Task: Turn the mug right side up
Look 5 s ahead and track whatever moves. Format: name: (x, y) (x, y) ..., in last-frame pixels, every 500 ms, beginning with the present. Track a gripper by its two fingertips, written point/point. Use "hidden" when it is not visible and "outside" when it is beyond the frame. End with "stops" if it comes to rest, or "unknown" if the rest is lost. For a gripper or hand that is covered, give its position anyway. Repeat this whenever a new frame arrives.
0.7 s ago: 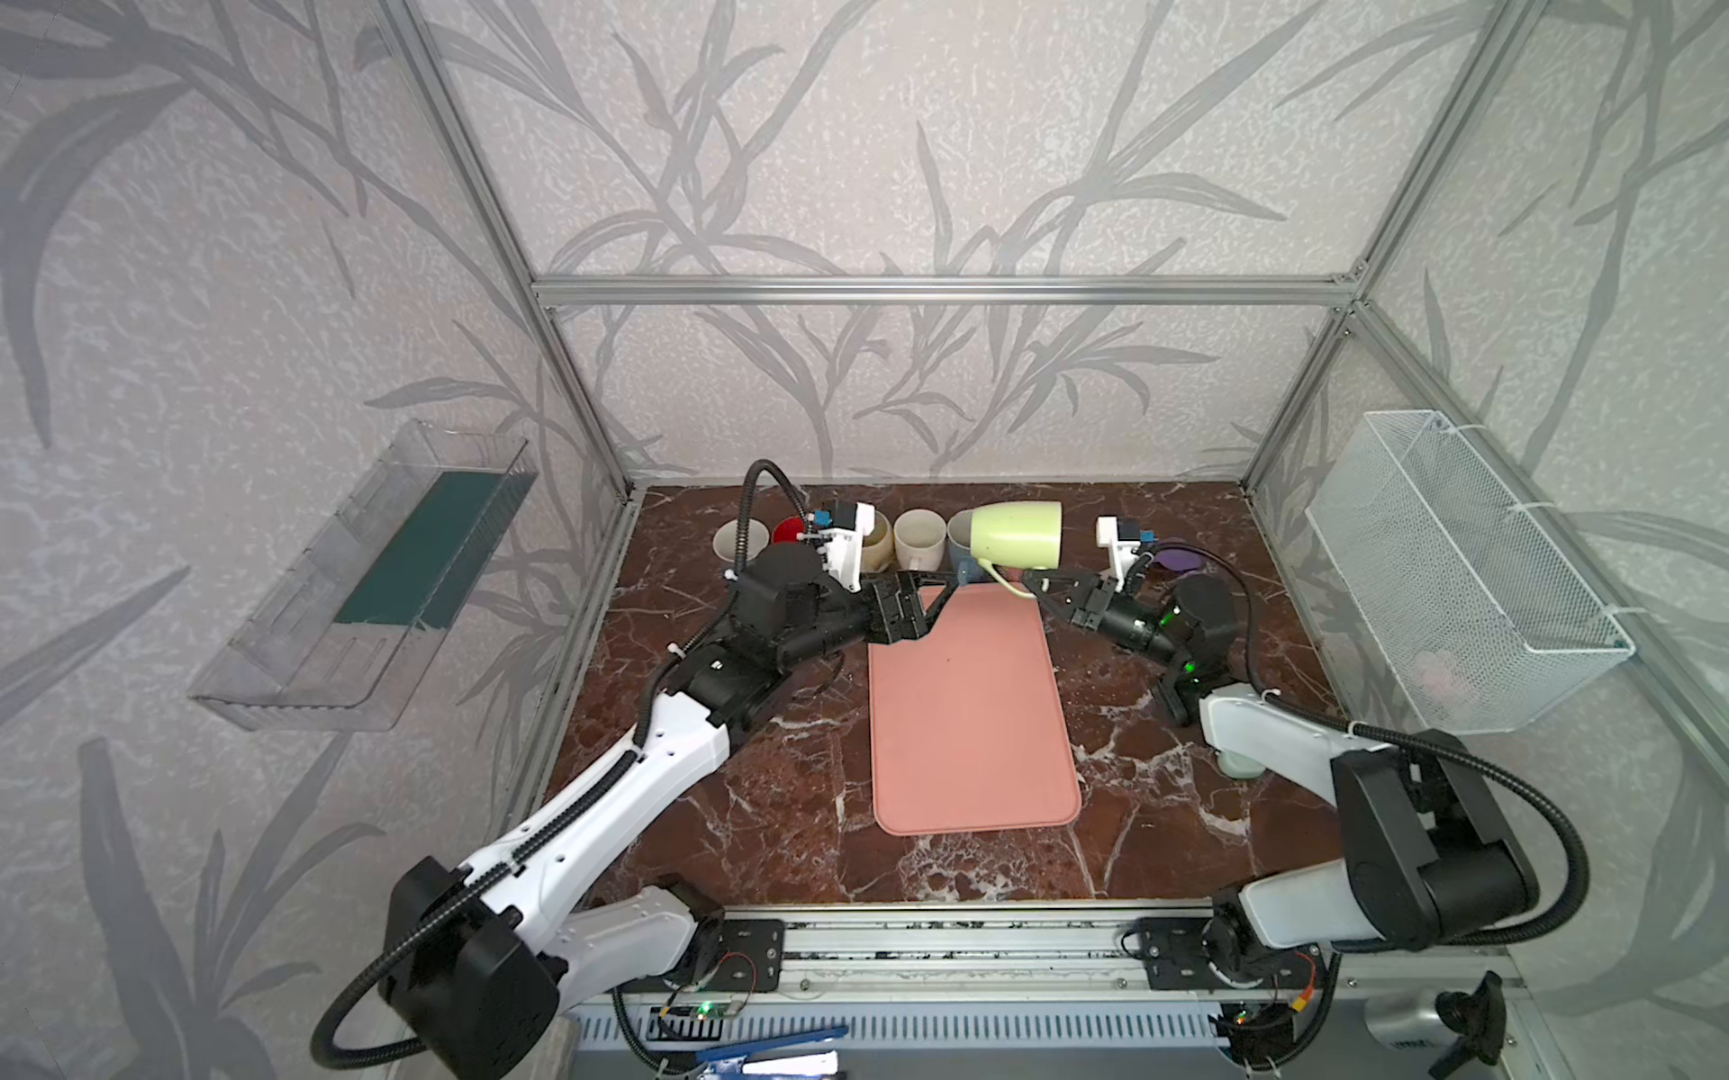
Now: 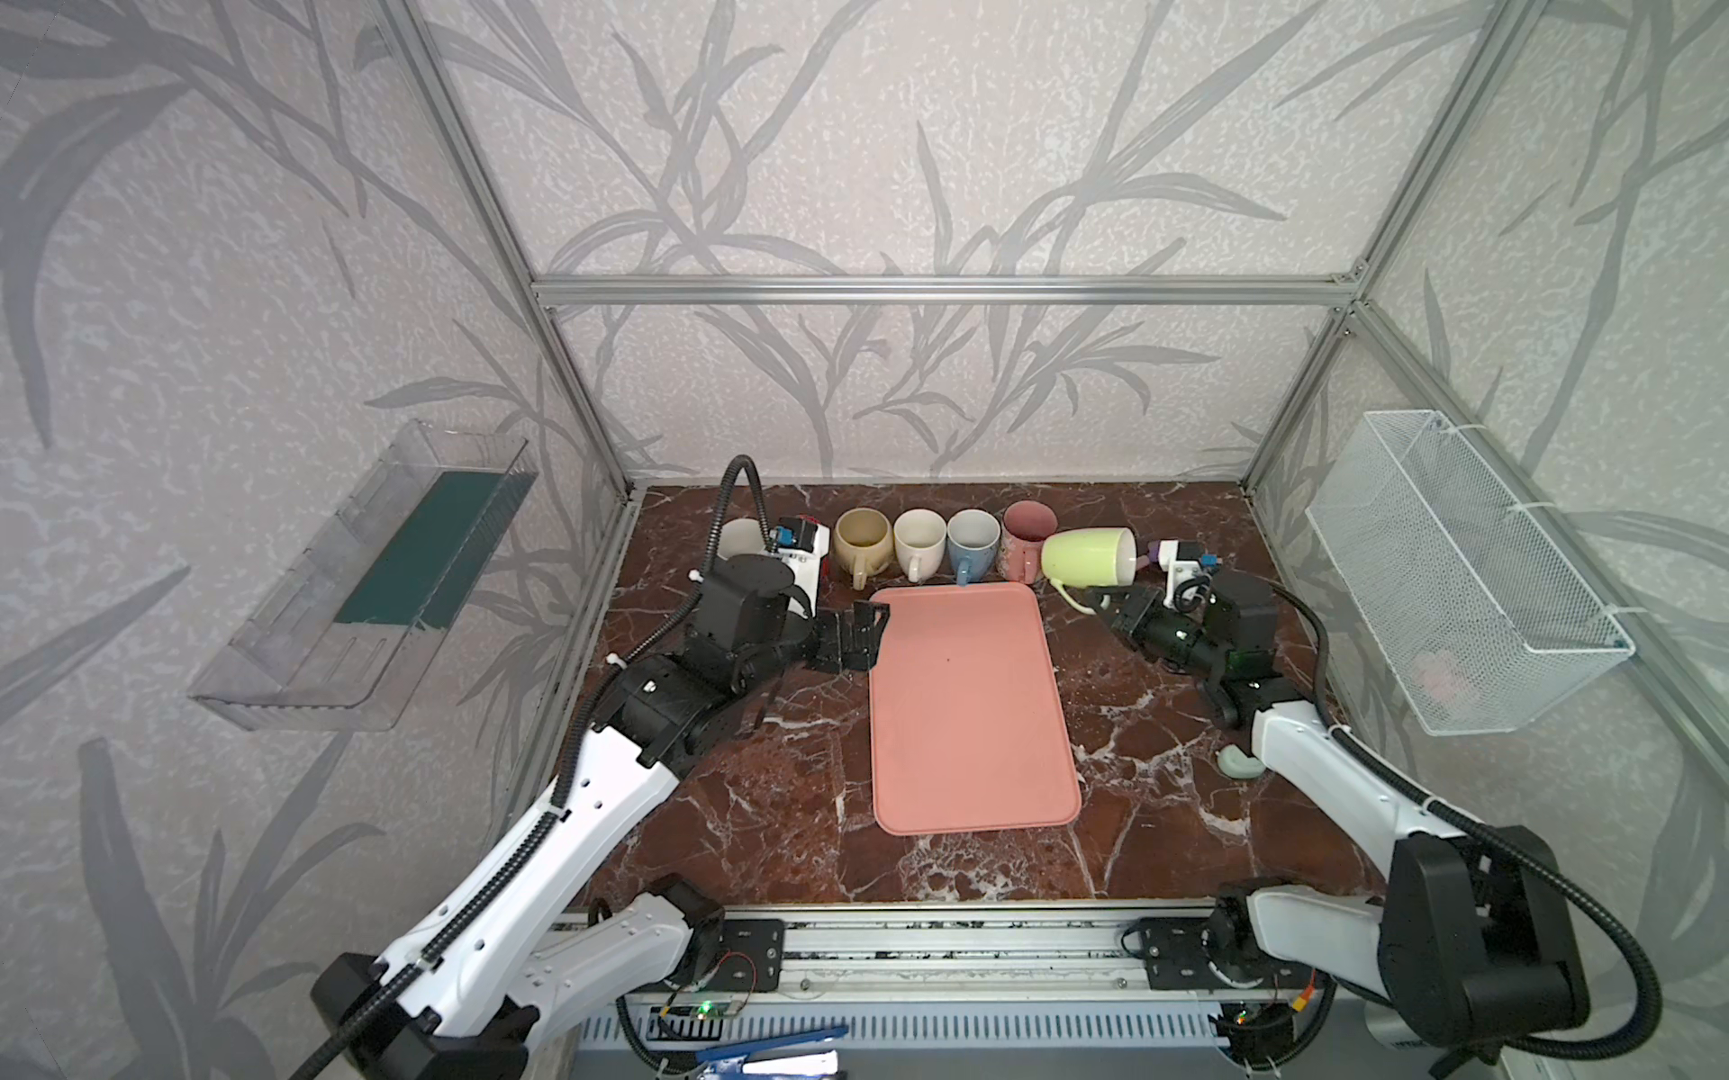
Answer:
light green mug: (1089, 559) (1106, 542) (1112, 524) (1107, 514) (1093, 524) (1083, 533) stops
robot's left gripper: (815, 600)/(887, 611) (795, 628)/(867, 645) (787, 627)/(861, 643) (778, 624)/(853, 638) (777, 623)/(852, 639) (776, 625)/(852, 640) (777, 625)/(852, 640) (778, 625)/(853, 641) (765, 621)/(842, 634) (740, 615)/(822, 622) (691, 659)/(771, 651)
robot's right gripper: (1086, 590)/(1090, 595) (1106, 572)/(1112, 577) (1113, 546)/(1120, 550) (1107, 534)/(1115, 537) (1089, 538)/(1098, 539) (1080, 549)/(1089, 550) (1081, 560)/(1091, 560) (1069, 572)/(1100, 572) (1082, 546)/(1131, 548) (1112, 581)/(1182, 584) (1120, 663)/(1189, 662)

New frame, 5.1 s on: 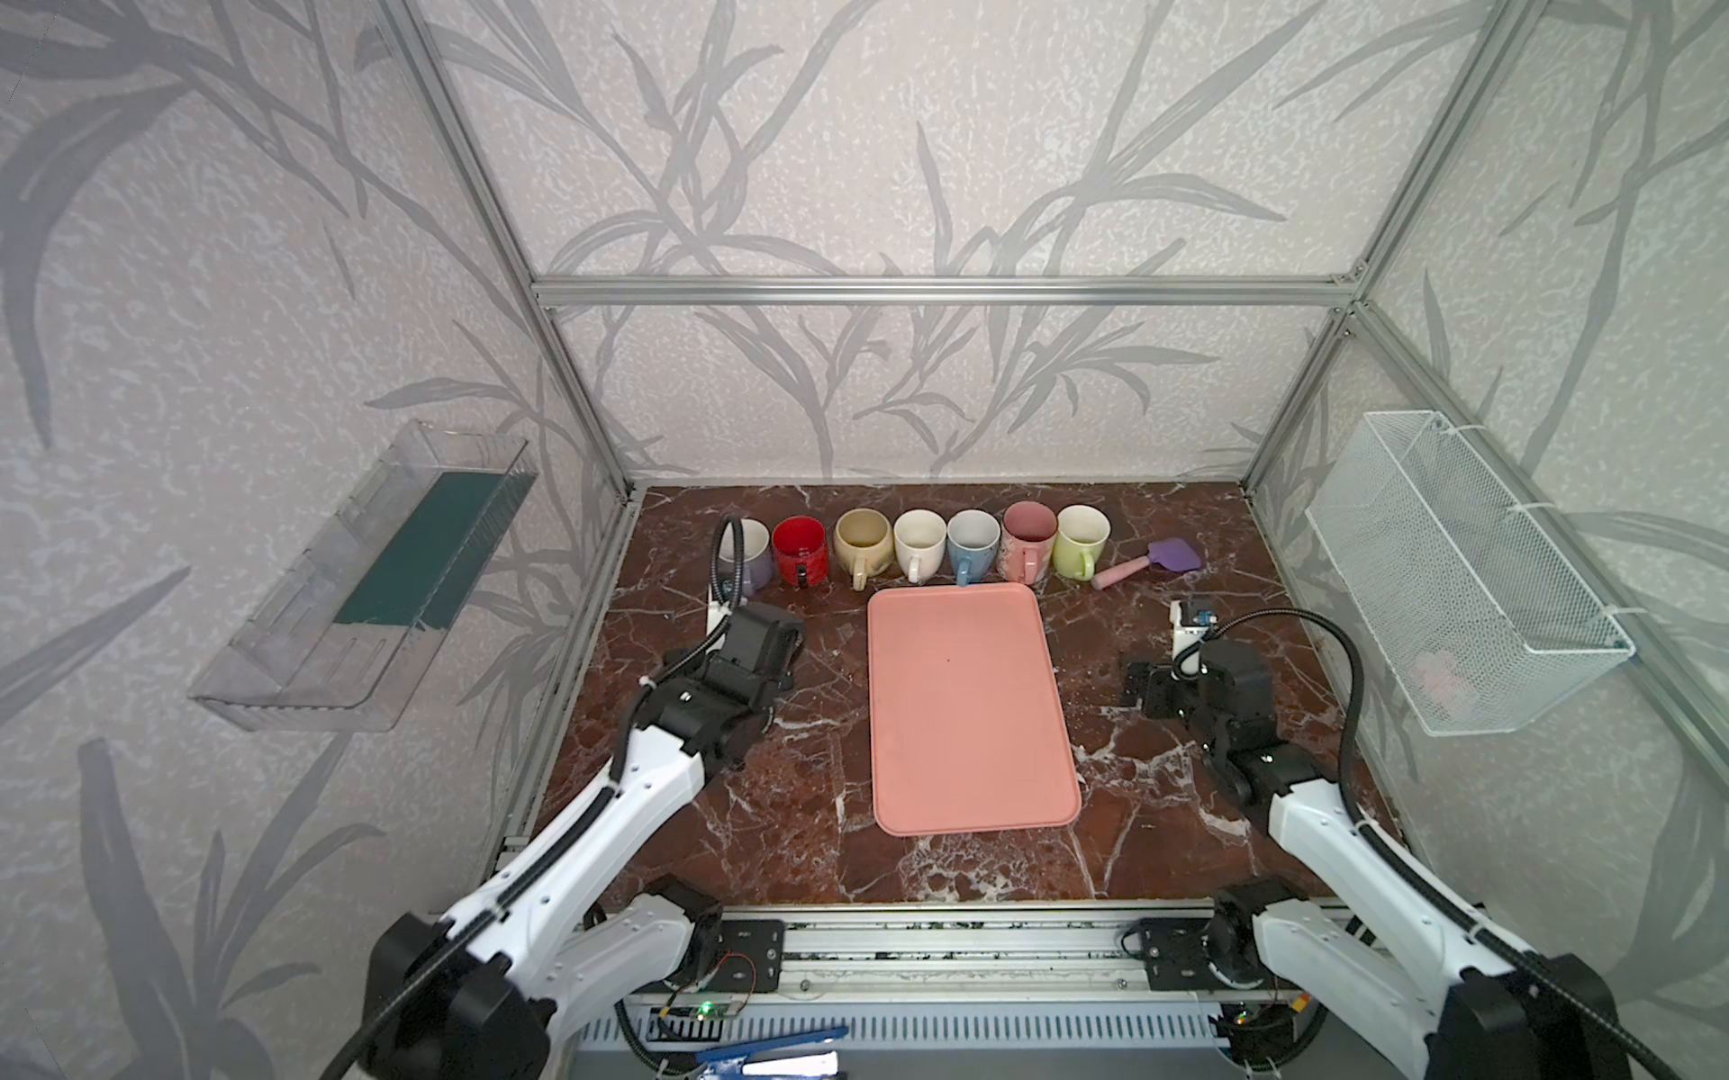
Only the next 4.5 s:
robot's left gripper: (684, 655)/(762, 645) (640, 651)/(707, 631) (664, 636)/(729, 624) (672, 646)/(741, 634) (670, 626)/(737, 616) (675, 630)/(741, 620) (675, 630)/(741, 620) (675, 630)/(742, 620) (676, 631)/(742, 621) (665, 625)/(733, 610)
robot's right gripper: (1121, 655)/(1191, 654) (1139, 648)/(1211, 648) (1136, 620)/(1205, 624) (1126, 654)/(1195, 652) (1118, 623)/(1186, 621) stops

